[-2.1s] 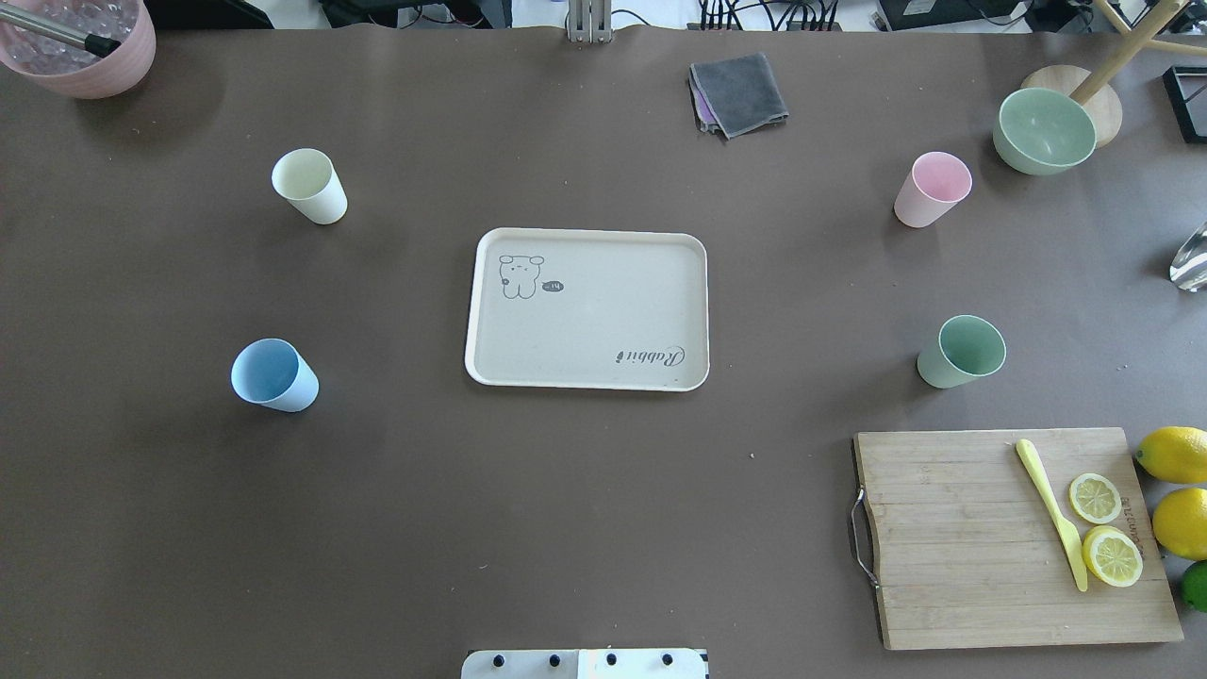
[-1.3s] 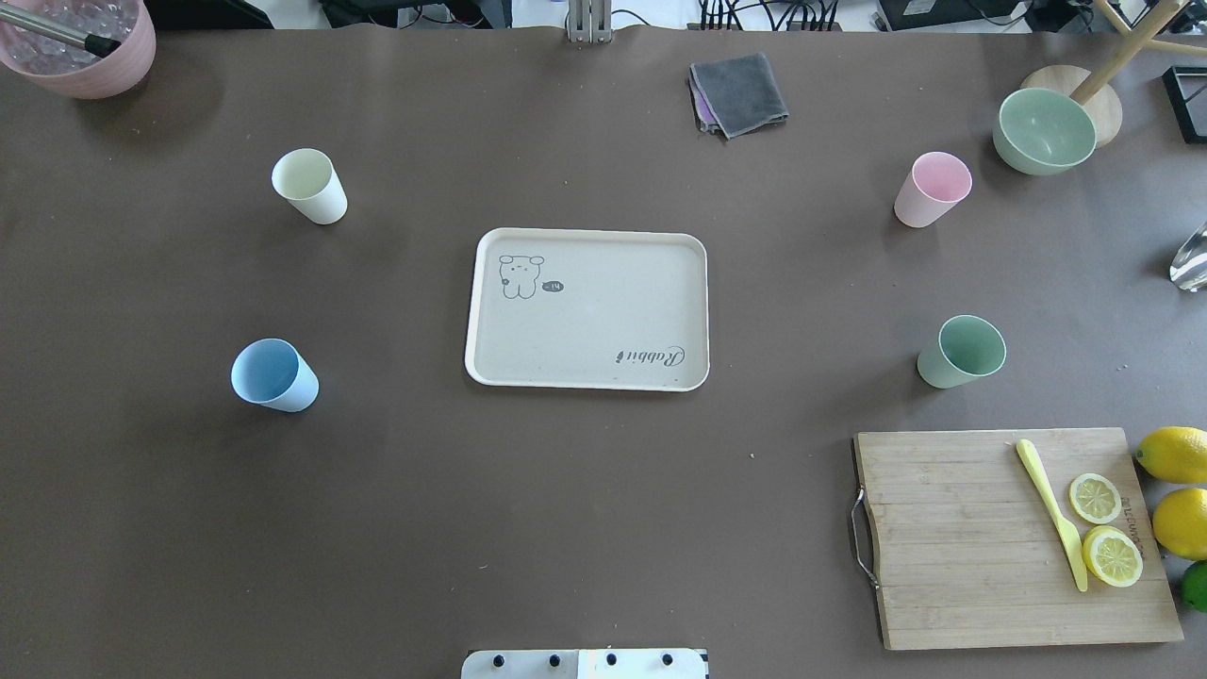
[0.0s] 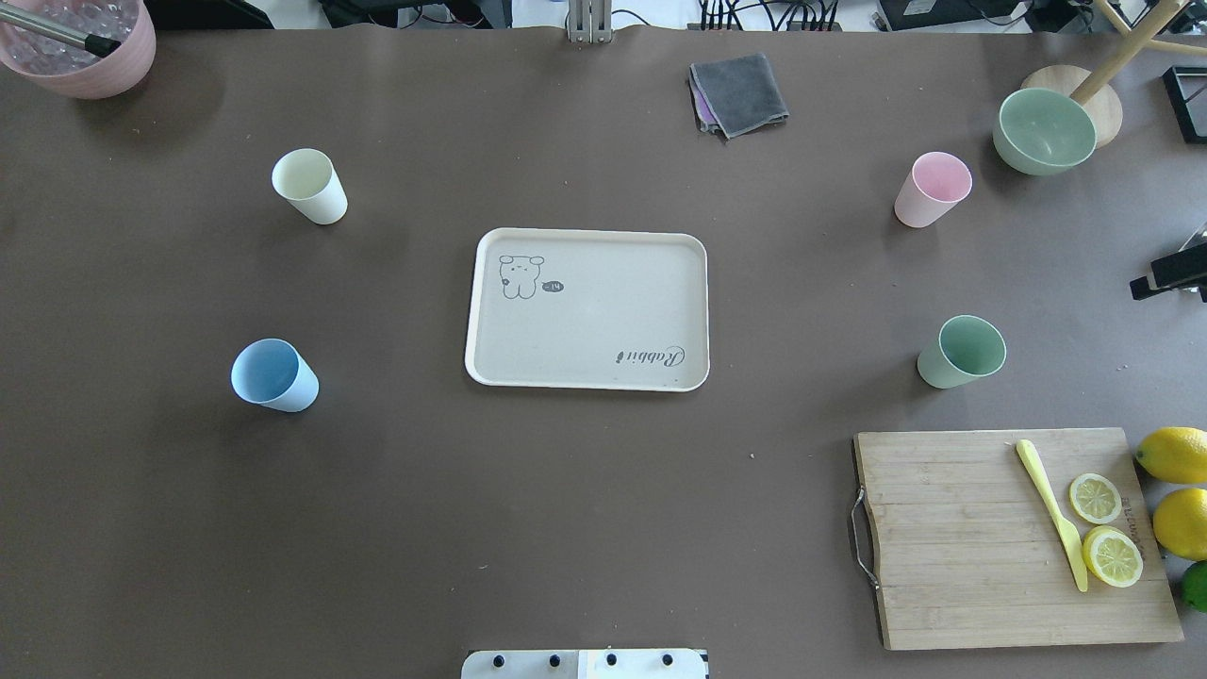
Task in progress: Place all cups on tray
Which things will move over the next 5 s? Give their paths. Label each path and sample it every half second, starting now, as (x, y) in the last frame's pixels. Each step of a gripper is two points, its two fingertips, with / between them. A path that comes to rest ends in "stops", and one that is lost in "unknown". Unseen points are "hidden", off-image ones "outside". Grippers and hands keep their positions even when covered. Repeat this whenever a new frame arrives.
green cup: (962, 351) (962, 351) (962, 351) (962, 351) (928, 336) (873, 321) (754, 316) (693, 321) (683, 326) (672, 330) (668, 332)
blue cup: (275, 375) (275, 375) (275, 375) (275, 375) (275, 375) (275, 375) (275, 375) (325, 364) (407, 347) (488, 329) (521, 323)
robot's left gripper: outside/(16, 295) outside/(18, 290) outside/(23, 285) outside/(24, 285) (2, 256)/(65, 268) (164, 326)/(230, 327) (229, 376)/(289, 380) (258, 378)/(289, 381) (372, 333)/(374, 333) (479, 313)/(480, 313) (491, 319)/(524, 320)
robot's right gripper: (1137, 292)/(1204, 293) (1011, 299)/(1078, 304) (952, 335)/(1017, 338) (953, 351)/(995, 353) (953, 346)/(957, 347) (851, 322)/(853, 322) (744, 327)/(747, 327) (698, 336)/(701, 337) (685, 323)/(716, 328) (779, 250)/(846, 258) (922, 201)/(987, 199)

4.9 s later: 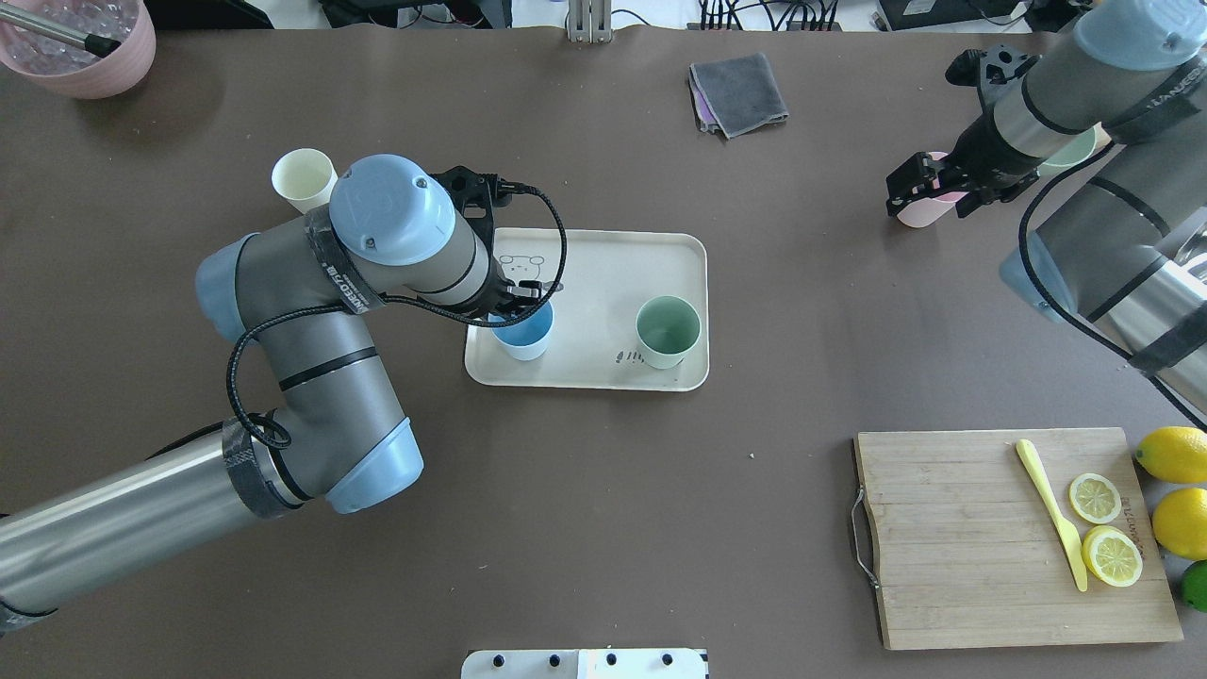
pink cup: (932, 189) (932, 189) (932, 189) (932, 189) (854, 200) (772, 212) (715, 225) (689, 240) (670, 249) stops
cream cup: (309, 185) (309, 185) (309, 185) (309, 185) (309, 185) (309, 185) (312, 185) (319, 185) (444, 194) (514, 234) (517, 247)
robot's left gripper: (499, 320)/(512, 320) (473, 316)/(539, 316) (469, 317)/(536, 317) (400, 259)/(467, 263) (269, 183)/(335, 191) (249, 169)/(308, 177) (262, 182)/(309, 188) (327, 185)/(330, 185) (446, 205)/(447, 205) (494, 246)/(503, 245) (392, 228)/(445, 231)
robot's right gripper: (890, 211)/(955, 211) (961, 187)/(1026, 183) (953, 177)/(1018, 175) (945, 195)/(986, 194) (912, 194)/(914, 194) (787, 209)/(789, 209) (721, 250)/(723, 250) (699, 259)/(702, 260) (672, 243)/(714, 252) (713, 213)/(776, 228) (825, 203)/(889, 215)

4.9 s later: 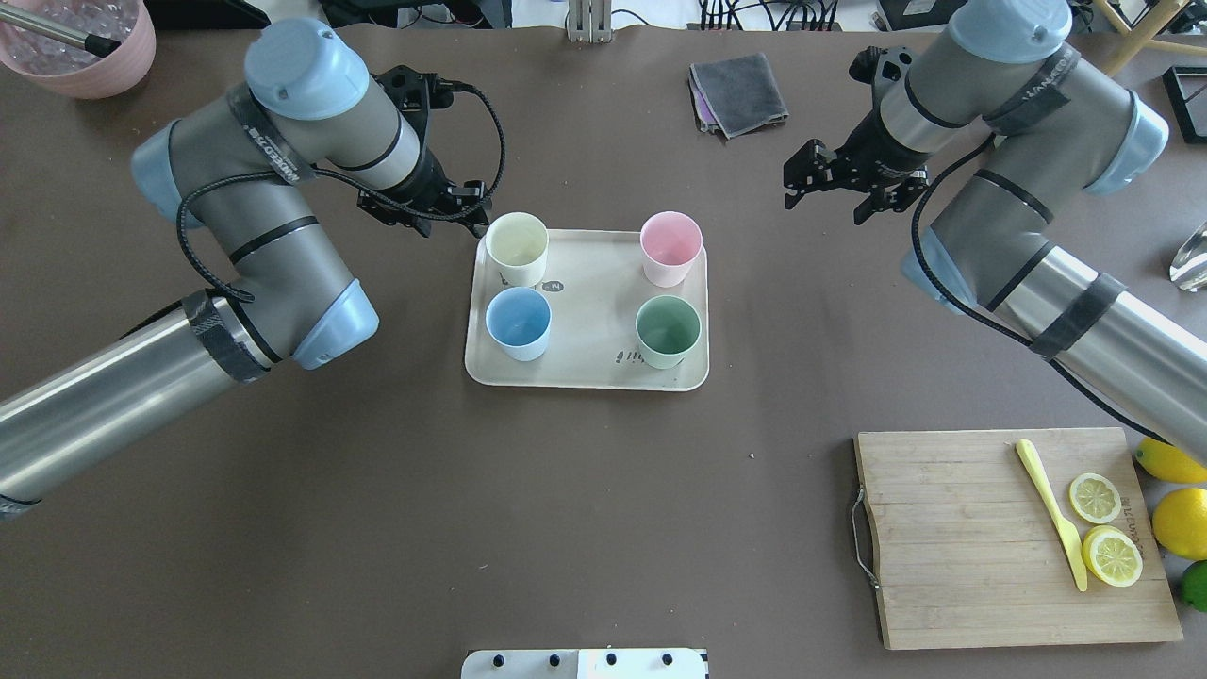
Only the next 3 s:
robot's left gripper: (435, 238)/(479, 239) (261, 212)/(324, 223) (105, 238)/(169, 254) (30, 244)/(97, 254) outside/(7, 237) outside outside
robot's right gripper: (790, 206)/(854, 218) (927, 207)/(992, 214) (1047, 218)/(1111, 218) (1137, 234)/(1200, 235) (1181, 250)/outside (1192, 255)/outside (1205, 257)/outside

